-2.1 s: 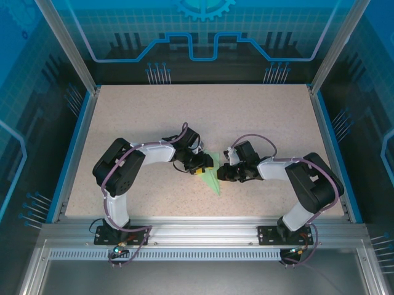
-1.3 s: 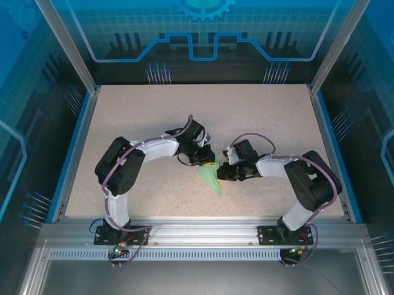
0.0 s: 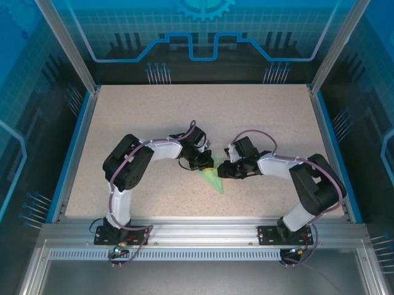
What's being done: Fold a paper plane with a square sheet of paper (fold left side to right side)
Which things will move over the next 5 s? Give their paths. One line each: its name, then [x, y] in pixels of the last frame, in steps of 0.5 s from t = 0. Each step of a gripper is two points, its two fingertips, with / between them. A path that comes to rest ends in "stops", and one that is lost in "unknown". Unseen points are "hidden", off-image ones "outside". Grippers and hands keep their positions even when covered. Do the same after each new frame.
robot's right gripper: [218, 174]/[223, 175] [215, 175]/[217, 176] [211, 182]/[213, 183] [212, 185]/[215, 185] [213, 188]/[216, 188] [216, 192]/[219, 192] [220, 196]/[221, 196] [220, 190]/[220, 190] [218, 186]/[219, 186] stops

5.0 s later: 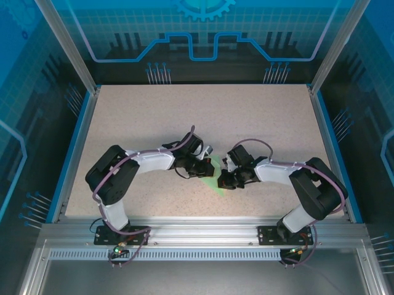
robot's left gripper: [213, 176]/[214, 176] [215, 180]/[215, 180] [215, 178]/[215, 178] [214, 178]/[214, 178] [208, 170]/[208, 170] [201, 163]/[201, 163] [204, 161]/[204, 161] [208, 165]/[209, 165] [206, 162]/[206, 162] [205, 159]/[205, 159] [199, 150]/[199, 150]

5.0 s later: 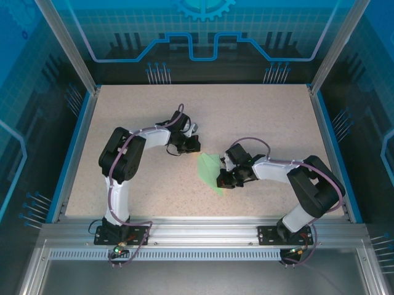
light green folded paper: [211, 172] [211, 171] [211, 172] [212, 172] [212, 157] [211, 139] [217, 130] [215, 141] [216, 142] [220, 144] hidden
robot's left gripper: [199, 150]/[199, 150] [186, 140]/[194, 139] [196, 163]/[205, 160] [205, 166]/[213, 164] [213, 162]/[214, 162] [211, 132]/[211, 131] [213, 122]/[213, 122] [213, 131]/[213, 130] [205, 134]/[211, 131] [170, 139]/[184, 137] [142, 144]/[161, 140]
robot's right gripper: [219, 187]/[219, 187] [217, 178]/[224, 178] [222, 160]/[233, 159] [231, 164]/[242, 162] [232, 168]/[248, 167] [225, 171]/[237, 173] [220, 163]/[225, 166] [218, 151]/[220, 152] [219, 150]/[219, 150] [224, 155]/[225, 155] [225, 156]/[227, 155]

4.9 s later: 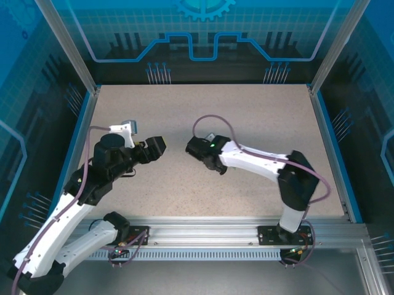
light green folded paper: hidden [213, 161] [214, 162] [215, 163] [215, 164] [215, 164] [215, 164] [215, 166] [213, 171] [214, 172] [215, 174]
robot's left gripper: [145, 143]/[163, 139] [138, 147]/[158, 143] [139, 147]/[159, 143] [149, 148]/[168, 143] [174, 153]/[190, 147] [192, 161]/[204, 155] [205, 158]/[210, 156] [208, 156]/[208, 156] [208, 163]/[208, 163] stops
robot's right gripper: [228, 156]/[229, 155] [219, 167]/[220, 165] [211, 177]/[216, 166] [212, 178]/[225, 162] [225, 174]/[245, 164] [228, 176]/[248, 169] [228, 175]/[248, 169] [231, 165]/[248, 165] [227, 159]/[236, 159] [220, 162]/[225, 162] [221, 162]/[223, 162]

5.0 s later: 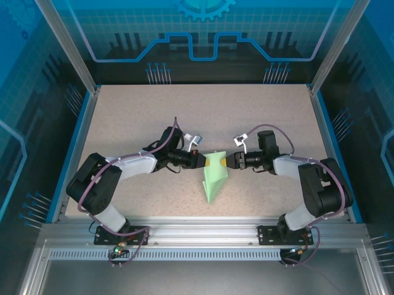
robot's left gripper: [208, 164]/[209, 164] [208, 166]/[208, 166] [207, 166]/[209, 166] [196, 158]/[206, 160] [208, 183]/[220, 195] [205, 181]/[218, 192] [205, 183]/[213, 190] [208, 185]/[210, 187] [210, 185]/[210, 185] [215, 184]/[215, 184] [216, 184]/[216, 184]
robot's right gripper: [221, 162]/[223, 162] [222, 163]/[224, 163] [223, 165]/[224, 165] [225, 163]/[225, 163] [223, 161]/[223, 161] [222, 162]/[222, 162] [222, 163]/[222, 163] [222, 162]/[222, 162] [229, 150]/[236, 153] [237, 163]/[247, 165] [230, 176]/[240, 177]

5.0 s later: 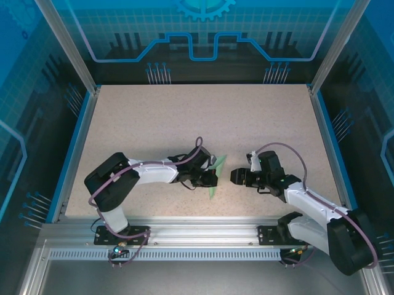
robot's left gripper: [216, 184]/[216, 184] [215, 181]/[215, 181] [214, 181]/[215, 180] [214, 180]/[214, 180] [213, 182]/[214, 182] [214, 182]/[214, 182] [213, 182]/[214, 182] [207, 177]/[211, 175] [208, 172]/[213, 169] stops
robot's right gripper: [231, 176]/[240, 177] [225, 173]/[233, 175] [220, 168]/[227, 170] [218, 167]/[224, 169] stops

